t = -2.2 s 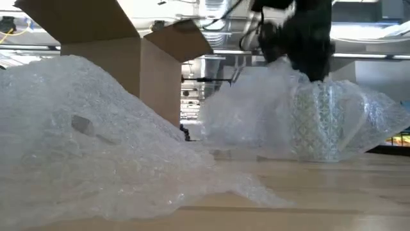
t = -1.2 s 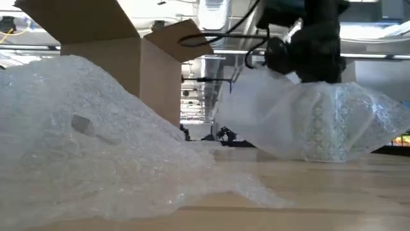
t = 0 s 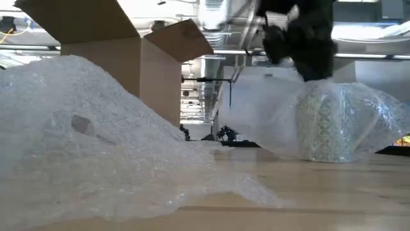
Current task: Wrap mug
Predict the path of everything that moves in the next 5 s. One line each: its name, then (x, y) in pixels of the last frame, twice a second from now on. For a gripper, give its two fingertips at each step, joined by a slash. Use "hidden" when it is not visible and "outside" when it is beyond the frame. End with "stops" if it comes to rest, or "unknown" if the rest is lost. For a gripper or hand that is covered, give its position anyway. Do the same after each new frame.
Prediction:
green patterned mug: (328, 123) (331, 123) (335, 123) (338, 123) (339, 123) (340, 123) (346, 123) stops
small bubble wrap sheet: (315, 117) (320, 118) (324, 118) (329, 119) (330, 119) (331, 119) (337, 119) stops
right gripper: (315, 94)/(323, 92) (320, 102)/(327, 100) (325, 110)/(332, 108) (329, 117)/(336, 116) (318, 97)/(325, 93) (307, 76)/(314, 71) (331, 119)/(338, 117) (323, 64)/(329, 59) (335, 111)/(344, 107) (334, 87)/(349, 80) (321, 77)/(340, 73)

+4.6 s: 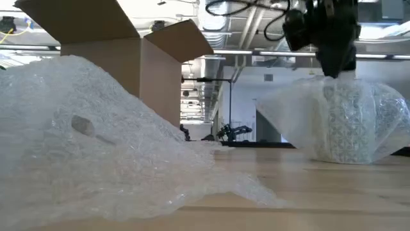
small bubble wrap sheet: (338, 118) (338, 118) (340, 119) (339, 118) (344, 119) (347, 118) (346, 117) stops
right gripper: (333, 79)/(350, 71) (318, 77)/(337, 73) (330, 106)/(341, 103) (324, 73)/(342, 69) (332, 107)/(345, 104) (335, 101)/(349, 98) (326, 73)/(347, 71) (335, 117)/(346, 114) stops

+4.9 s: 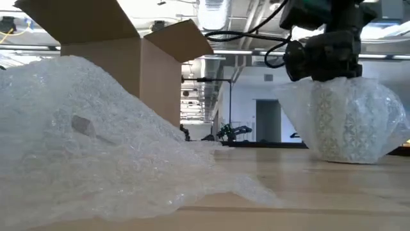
green patterned mug: (348, 123) (350, 123) (353, 123) (345, 120) (323, 111) (316, 86) (319, 50) (322, 14) hidden hidden hidden
small bubble wrap sheet: (343, 117) (345, 118) (347, 119) (340, 114) (319, 99) (315, 75) (321, 44) (328, 14) hidden hidden hidden
open cardboard box: (119, 78) (119, 78) (119, 78) (119, 78) (119, 78) (119, 78) (119, 78) (119, 78) (156, 74) (193, 69) (204, 65)
left gripper: outside outside outside outside outside outside outside (136, 50)/(167, 51) (169, 44)/(188, 45) (202, 38)/(209, 38) (227, 9)/(232, 9)
right gripper: (335, 121)/(345, 117) (336, 113)/(348, 105) (337, 106)/(351, 94) (333, 96)/(347, 83) (322, 81)/(332, 73) outside outside outside outside outside outside

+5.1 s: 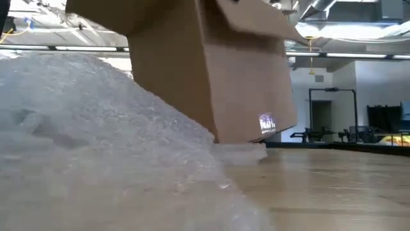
open cardboard box: (205, 64) (211, 67) (215, 69) (215, 69) (213, 69) (212, 69) (212, 69) (214, 69) (217, 70) stops
large bubble wrap sheet: (106, 154) (92, 147) (83, 142) (83, 142) (83, 142) (83, 142) (84, 142) (85, 143) stops

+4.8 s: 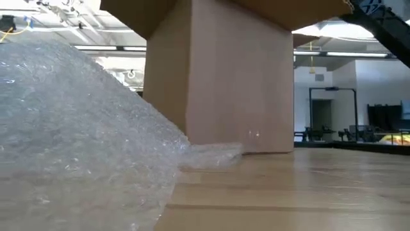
open cardboard box: (218, 71) (217, 71) (216, 72) (215, 73) (255, 78) (295, 82) (289, 81) (285, 81) stops
large bubble wrap sheet: (87, 144) (88, 144) (89, 145) (90, 145) (90, 145) (90, 145) (90, 145) (90, 145) (90, 145) (91, 146) (119, 155)
left gripper: outside outside outside outside outside (100, 3)/(141, 15) outside outside outside (26, 32)/(43, 32) (46, 70)/(65, 67)
right gripper: outside outside outside (252, 24)/(247, 23) (269, 33)/(268, 32) (286, 42)/(288, 41) outside outside outside outside outside

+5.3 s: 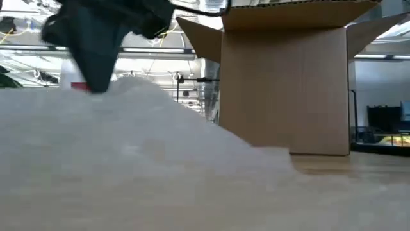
large bubble wrap sheet: (160, 167) (163, 167) (163, 169) (166, 152) (173, 105) (167, 85) (154, 113) (144, 162) (146, 162) (160, 106) (177, 90)
left gripper: (95, 93)/(102, 92) outside outside outside outside outside outside outside (47, 224)/(67, 222) (157, 73)/(168, 72) outside

